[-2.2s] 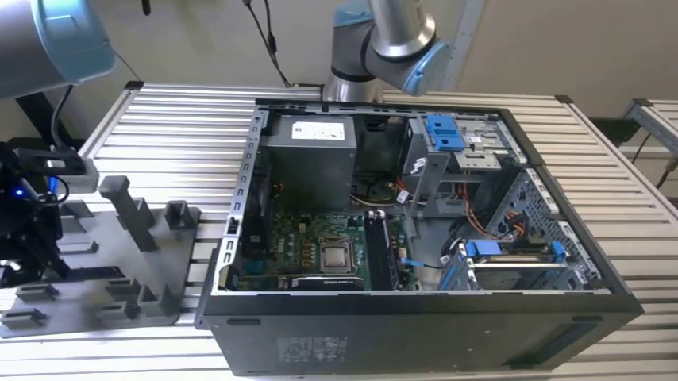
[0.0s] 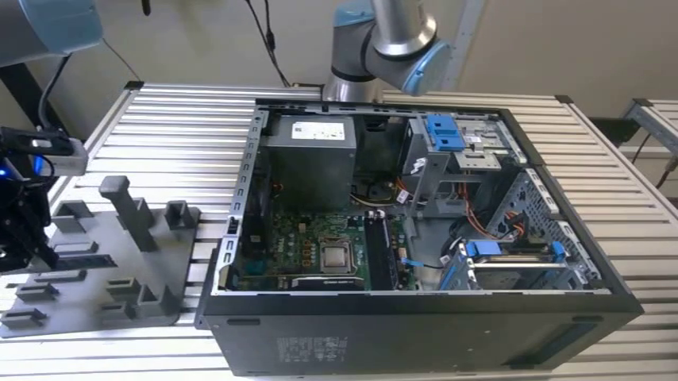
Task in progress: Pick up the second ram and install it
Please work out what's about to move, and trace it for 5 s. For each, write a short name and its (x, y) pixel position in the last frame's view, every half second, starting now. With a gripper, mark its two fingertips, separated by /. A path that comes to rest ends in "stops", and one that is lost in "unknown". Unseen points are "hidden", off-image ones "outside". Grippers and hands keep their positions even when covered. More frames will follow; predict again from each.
RAM stick: (59, 264) (57, 260) (55, 257) (53, 254) (52, 251) (50, 250) (50, 249) (49, 248) (48, 248) (46, 245) (45, 242)
gripper: (48, 268)/(46, 272) (45, 266)/(43, 269) (42, 263)/(40, 266) (38, 260)/(37, 263) (36, 257)/(35, 260) (34, 255)/(33, 258) (33, 254)/(31, 257) (32, 253)/(30, 256) (31, 252)/(29, 255) (28, 249)/(26, 252) (26, 246)/(24, 250)

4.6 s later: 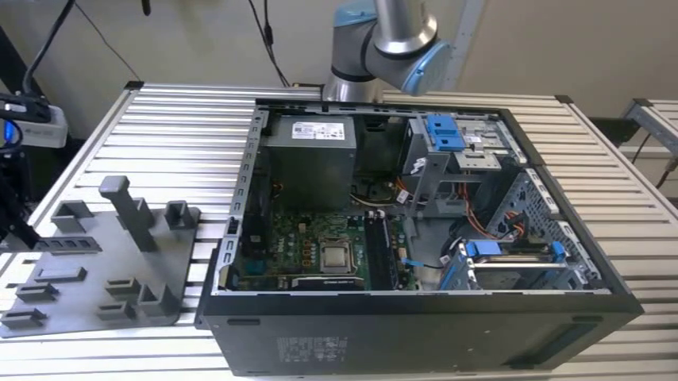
RAM stick: (46, 244) (44, 242) (42, 240) (40, 237) (38, 234) (37, 232) (35, 229) (34, 227) (33, 225) (31, 222) (29, 219)
gripper: (28, 248)/(26, 251) (25, 246)/(23, 249) (22, 243)/(20, 246) (19, 240)/(17, 243) (17, 238)/(15, 241) (15, 236)/(13, 239) (12, 234)/(10, 237) (10, 231)/(8, 235) (7, 229)/(5, 232) (4, 226)/(2, 229) (1, 223)/outside

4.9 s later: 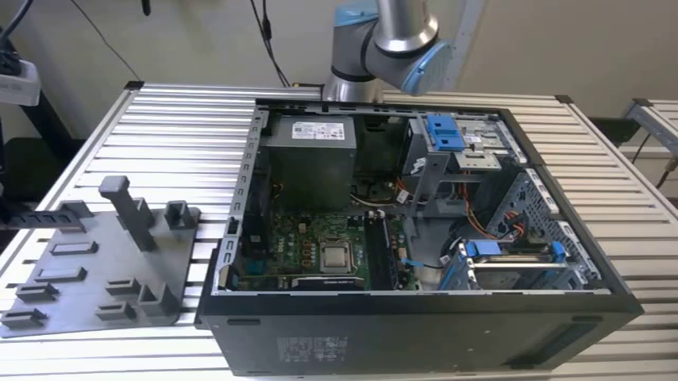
RAM stick: (30, 220) (28, 216) (27, 213) (25, 211) (24, 208) (23, 204) (21, 200) (20, 198) (20, 196) (19, 194) (18, 189)
gripper: (2, 224)/outside outside outside outside outside outside outside outside outside outside outside

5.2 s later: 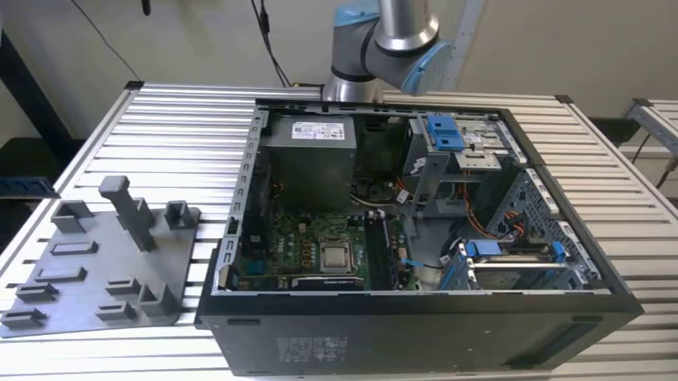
RAM stick: (17, 187) (15, 183) (14, 177) (13, 171) (13, 170) (15, 170) (19, 170) (24, 171) (29, 171) (33, 171) (37, 171)
gripper: outside outside outside outside outside outside outside outside (2, 174)/outside (12, 174)/(9, 177) (20, 174)/(17, 177)

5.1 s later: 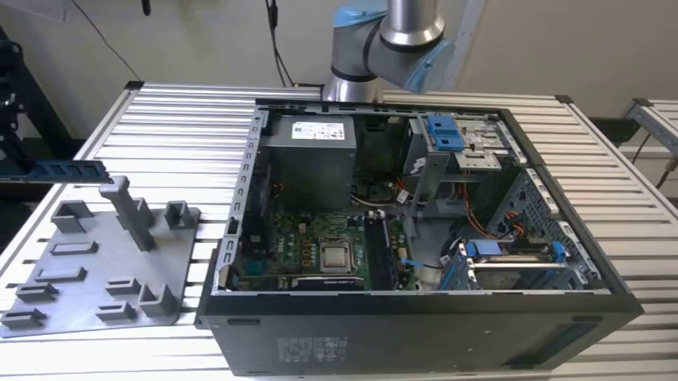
RAM stick: (38, 171) (42, 171) (46, 171) (50, 171) (53, 171) (58, 171) (61, 171) (67, 171) (73, 171) (78, 171) (84, 170)
gripper: (21, 174)/(19, 177) (27, 174)/(25, 177) (32, 174)/(30, 177) (38, 174)/(36, 177) (42, 174)/(39, 177) (47, 174)/(44, 177) (53, 174)/(50, 177) (60, 174)/(58, 177) (66, 173)/(64, 177) (71, 173)/(69, 177) (77, 173)/(75, 177)

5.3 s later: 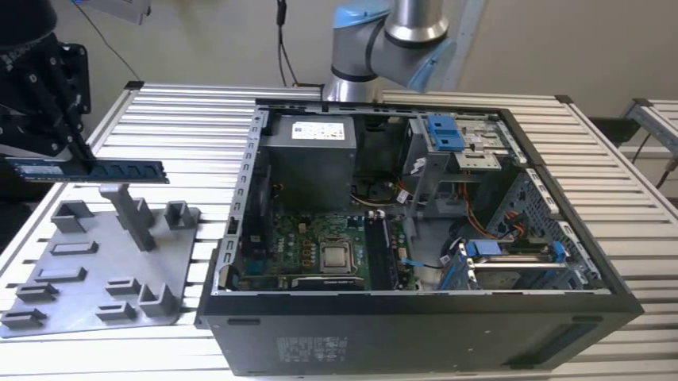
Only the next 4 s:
RAM stick: (88, 170) (101, 170) (113, 170) (121, 170) (126, 170) (132, 170) (142, 170) (153, 170) (159, 170)
gripper: (82, 173)/(80, 176) (95, 173)/(93, 176) (106, 173)/(104, 176) (114, 173)/(112, 176) (120, 173)/(118, 176) (125, 173)/(124, 176) (136, 173)/(135, 176) (146, 173)/(145, 176) (156, 172)/(154, 176)

